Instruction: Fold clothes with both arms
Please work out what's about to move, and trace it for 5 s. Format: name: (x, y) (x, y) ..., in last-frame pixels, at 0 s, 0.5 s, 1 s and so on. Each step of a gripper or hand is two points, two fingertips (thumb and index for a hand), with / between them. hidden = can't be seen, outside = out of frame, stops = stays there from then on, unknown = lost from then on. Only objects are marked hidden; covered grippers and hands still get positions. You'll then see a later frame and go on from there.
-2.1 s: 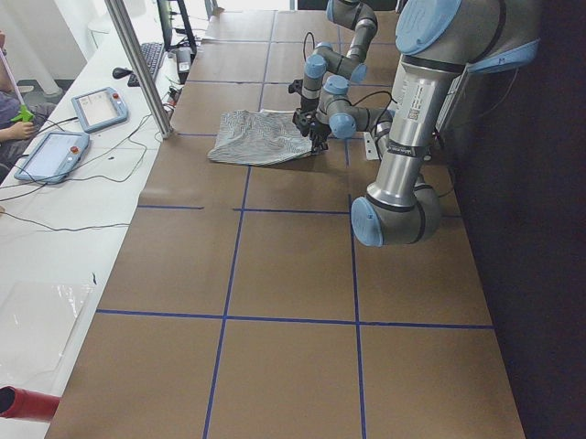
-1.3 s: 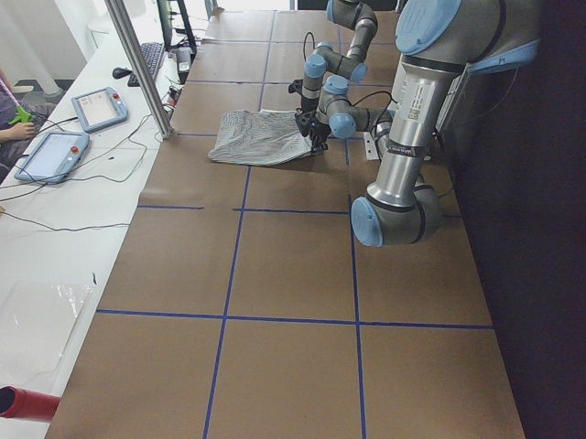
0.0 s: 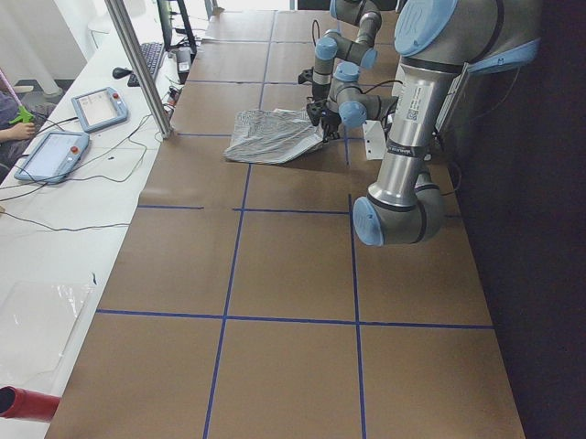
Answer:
striped shirt: (273, 136) (284, 139) (295, 141) (289, 143) (284, 144) stops
robot's left gripper: (324, 143)/(324, 143) (356, 134)/(356, 133) (341, 130)/(341, 129) (310, 128)/(310, 127) (298, 137)/(298, 137) (264, 146)/(263, 142) (239, 158)/(235, 141) (241, 160)/(238, 140) (240, 165)/(238, 145) stops
robot's right gripper: (316, 120)/(318, 119) (337, 118)/(338, 117) (323, 112)/(324, 111) (303, 110)/(304, 109) (283, 120)/(285, 119) (252, 125)/(256, 122) (234, 118)/(244, 109) (248, 111)/(255, 100) (279, 124)/(279, 109) (276, 134)/(274, 119) (258, 132)/(256, 117)

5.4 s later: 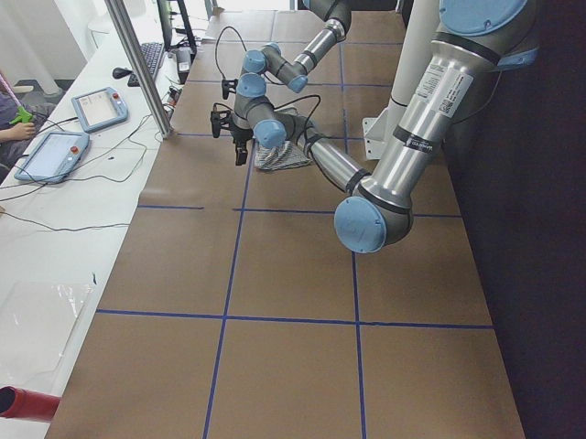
hand on the right: outside outside outside (22, 76)/(32, 82) (39, 79)/(48, 84) (57, 82)/(63, 86) (65, 84)/(69, 88) (60, 87)/(64, 92) (55, 90)/(58, 95) stops
robot's left gripper: (239, 165)/(237, 145) (258, 162)/(252, 143) (262, 163)/(255, 147) (260, 168)/(254, 156) (261, 169)/(256, 158) (267, 166)/(262, 155) (270, 164)/(268, 158) (264, 165)/(264, 165) (256, 169)/(256, 168) (255, 170)/(250, 159) (238, 164)/(234, 146)
robot's right gripper: (241, 125)/(239, 111) (238, 115)/(237, 102) (249, 107)/(249, 96) (254, 105)/(255, 94) (254, 105)/(255, 94) (255, 105)/(255, 94) (255, 105)/(255, 94) (255, 105)/(256, 94) (255, 106)/(257, 95) (256, 105)/(258, 94) (252, 89)/(254, 79)

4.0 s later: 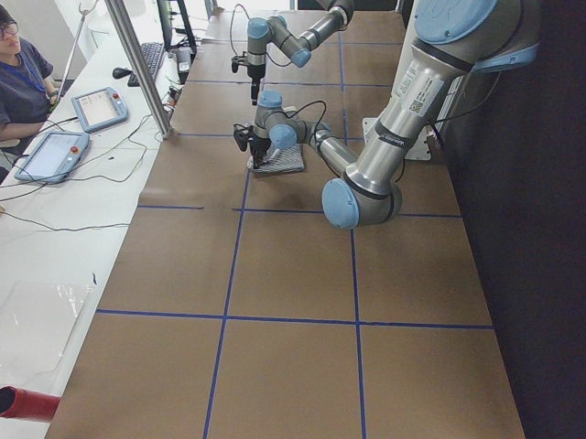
robot's left gripper: (256, 169)/(256, 168) (255, 169)/(250, 158) (235, 165)/(232, 147) (205, 203)/(212, 182) (197, 273)/(217, 250) (223, 309)/(242, 282) (239, 320)/(253, 289) (248, 316)/(259, 285) stops
robot's right gripper: (255, 106)/(257, 95) (257, 105)/(258, 94) (251, 86)/(253, 76) (251, 50)/(250, 41) (275, 18)/(272, 11) (294, 10)/(291, 3) (295, 11)/(293, 4) (295, 12)/(293, 6) (291, 11)/(290, 5) stops

